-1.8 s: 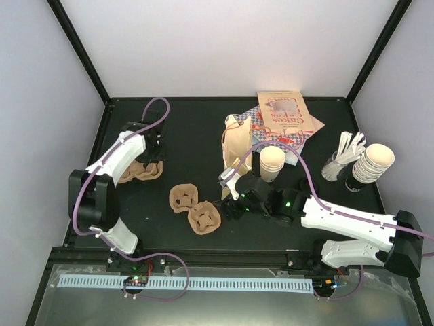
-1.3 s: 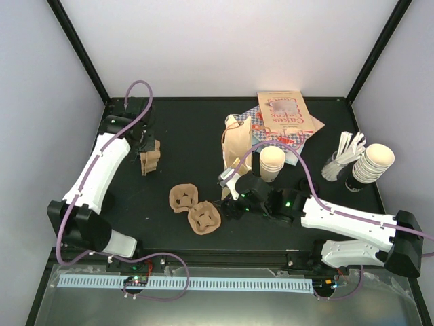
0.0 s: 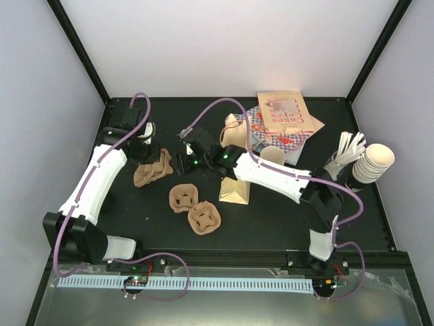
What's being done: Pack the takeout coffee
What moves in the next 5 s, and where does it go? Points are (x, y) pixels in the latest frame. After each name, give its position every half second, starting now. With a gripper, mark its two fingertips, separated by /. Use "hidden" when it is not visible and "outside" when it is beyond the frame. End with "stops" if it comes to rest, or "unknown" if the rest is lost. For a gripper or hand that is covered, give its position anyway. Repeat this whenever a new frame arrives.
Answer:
brown pulp two-cup carrier: (153, 168) (153, 166) (149, 163) (146, 159) (143, 156) (141, 158) (137, 156) (136, 150) (138, 146) (168, 141) (191, 153)
robot's left gripper: (153, 157)/(153, 157) (152, 157)/(152, 157) (151, 158)/(151, 158) (143, 152)/(143, 152) (139, 148)/(139, 148) (137, 147)/(137, 147) (130, 152)/(130, 152) (130, 150)/(131, 150) (130, 146)/(131, 146) (158, 141)/(158, 141) (184, 154)/(185, 154)
robot's right gripper: (170, 163)/(185, 159) (161, 164)/(176, 160) (165, 165)/(178, 162) (173, 170)/(183, 169) (174, 170)/(184, 168) (179, 167)/(191, 165) (176, 167)/(189, 165) (157, 165)/(170, 161) (165, 138)/(180, 130) (206, 149)/(221, 134) (233, 165)/(248, 150)

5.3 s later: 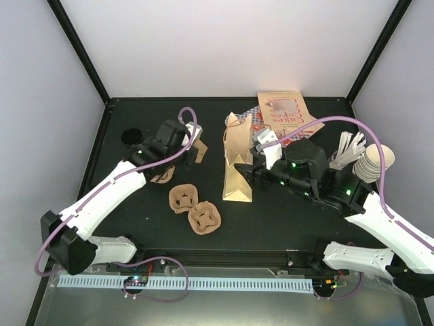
brown pulp two-cup carrier: (196, 153) (211, 176) stops
brown pulp two-cup carrier: (195, 209) (195, 209) (195, 209) (195, 209) (195, 209) (195, 210) (181, 207) (168, 205) (160, 206) stops
robot's left gripper: (192, 149)/(192, 149) (193, 160)/(209, 171) (186, 186)/(207, 201) (184, 200)/(206, 212) (183, 204)/(205, 215) (179, 208)/(199, 216) (170, 208)/(183, 211) (149, 209)/(159, 208) (136, 204)/(147, 200) (145, 197)/(160, 191) (187, 202)/(187, 202)

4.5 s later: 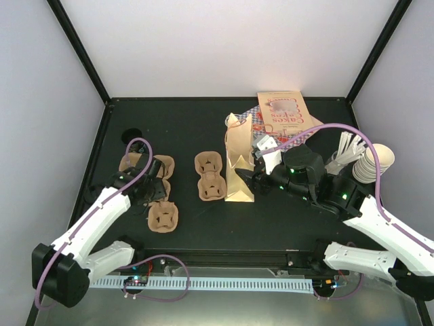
brown pulp two-cup carrier: (210, 176) (210, 176) (210, 176) (210, 176) (210, 176) (211, 176) (206, 179) (203, 186) (200, 193) stops
brown pulp two-cup carrier: (160, 206) (160, 206) (153, 207) (148, 207) stops
robot's left gripper: (147, 196)/(162, 191) (188, 203)/(188, 203) (181, 213)/(181, 213) (173, 205)/(181, 203) (187, 192)/(208, 189) (192, 192)/(206, 190) (190, 196)/(196, 196) (184, 213)/(189, 213) (179, 210)/(189, 209) (152, 185)/(175, 180) (143, 178)/(168, 175)
robot's right gripper: (236, 170)/(252, 154) (235, 170)/(251, 154) (234, 170)/(251, 155) (235, 170)/(251, 155) (235, 171)/(252, 155) (239, 171)/(256, 155) (237, 174)/(254, 157) (227, 185)/(241, 164) (212, 196)/(227, 169) (202, 196)/(214, 169) (195, 196)/(205, 170)

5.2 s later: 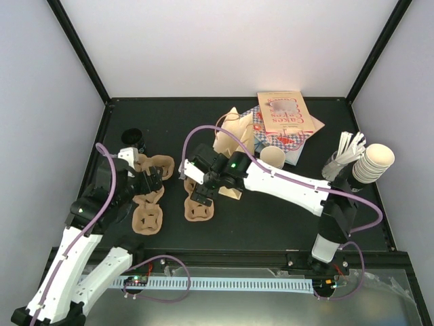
robot's left gripper: (136, 173)/(162, 169) (130, 174)/(157, 169) (130, 174)/(156, 169) (132, 175)/(158, 171) (127, 177)/(154, 171) (111, 184)/(138, 172) (113, 185)/(139, 172) (115, 182)/(141, 170) (116, 181)/(142, 170) (116, 181)/(142, 170) (113, 179)/(139, 167)
robot's right gripper: (195, 198)/(204, 172) (196, 198)/(203, 175) (219, 200)/(227, 175) (212, 202)/(219, 176) (190, 209)/(190, 185) (191, 207)/(188, 184) (197, 208)/(194, 187) (200, 206)/(197, 186) (197, 203)/(196, 188) (196, 199)/(195, 187) (190, 189)/(190, 175)

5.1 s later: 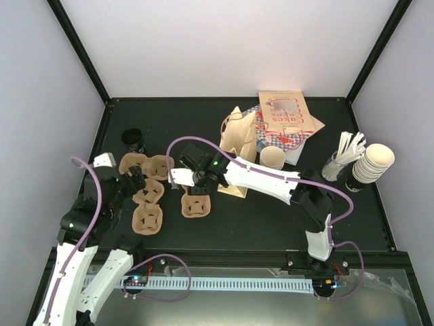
brown pulp two-cup carrier: (195, 192) (195, 192) (195, 192) (194, 192) (194, 191) (194, 182) (201, 163) (230, 149) (261, 155) (268, 160) (274, 159)
robot's left gripper: (113, 179)/(139, 167) (113, 179)/(139, 167) (114, 178)/(140, 168) (115, 178)/(141, 167) (115, 178)/(141, 167) (112, 174)/(139, 163) (110, 167)/(138, 158) (157, 159)/(178, 157) (190, 137)/(213, 141) (202, 116)/(227, 122) (215, 127)/(233, 133)
robot's right gripper: (191, 191)/(191, 177) (195, 200)/(194, 184) (195, 201)/(194, 184) (196, 200)/(195, 188) (195, 197)/(194, 189) (193, 187)/(193, 178) (194, 166)/(195, 154) (226, 153)/(232, 140) (255, 161)/(264, 149) (262, 165)/(271, 154) (268, 163)/(278, 152)

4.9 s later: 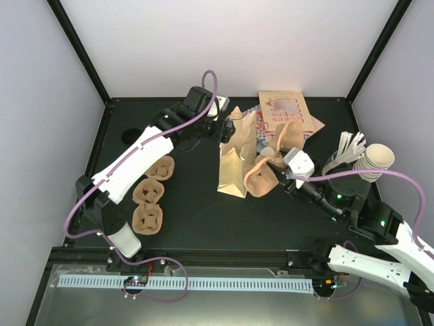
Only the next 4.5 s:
brown pulp two-cup carrier: (275, 159) (273, 158) (258, 160) (244, 161) (237, 160) (231, 158) (229, 157) (229, 157) (229, 158) (229, 161)
tan paper bag with handles: (237, 152) (235, 152) (221, 157) (210, 161) (211, 161) (211, 161) (214, 161) (216, 162) stops
robot's left gripper: (215, 125)/(234, 131) (220, 137)/(225, 138) (206, 125)/(206, 125) (200, 144)/(201, 144) (202, 145)/(202, 145) (202, 144)/(202, 144) (202, 143)/(202, 143) (205, 144)/(205, 144) stops
robot's right gripper: (268, 163)/(278, 152) (266, 163)/(275, 152) (254, 158)/(263, 148) (242, 167)/(250, 156) (241, 164)/(248, 156) (231, 157)/(235, 149) (230, 156)/(233, 148) (231, 156)/(233, 148) (230, 158)/(232, 151) (228, 160)/(231, 153)

